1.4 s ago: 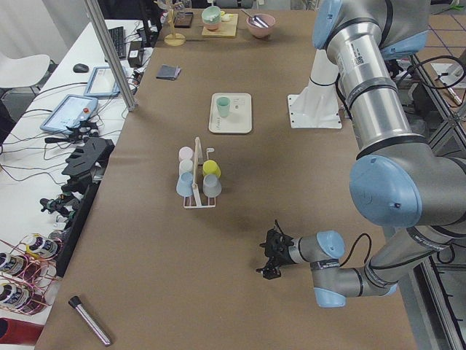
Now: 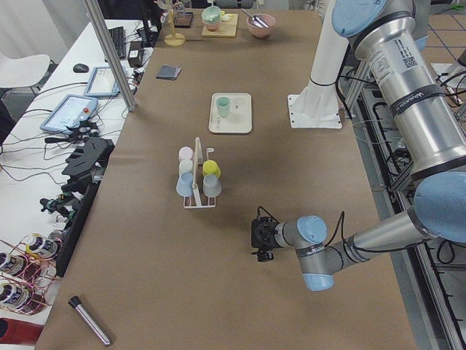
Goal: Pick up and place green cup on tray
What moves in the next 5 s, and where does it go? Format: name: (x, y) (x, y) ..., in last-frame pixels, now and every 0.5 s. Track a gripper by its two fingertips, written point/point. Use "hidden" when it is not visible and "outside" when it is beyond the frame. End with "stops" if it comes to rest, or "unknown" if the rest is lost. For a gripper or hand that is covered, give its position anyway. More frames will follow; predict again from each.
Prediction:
robot's left gripper: (253, 252)/(253, 229) (243, 245)/(241, 222) (226, 240)/(221, 217) (203, 246)/(201, 222) (183, 247)/(183, 221) (176, 238)/(176, 211) (173, 233)/(174, 205) (177, 236)/(177, 208) (182, 234)/(181, 207) (181, 234)/(180, 207) (187, 232)/(183, 206)

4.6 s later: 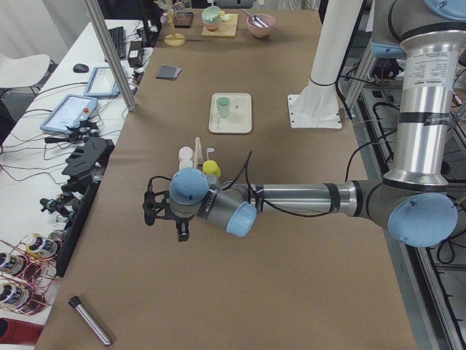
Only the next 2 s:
robot's left gripper: (182, 233)/(180, 206) (189, 234)/(184, 208) (190, 245)/(188, 220) (187, 251)/(191, 225) (188, 257)/(192, 231)

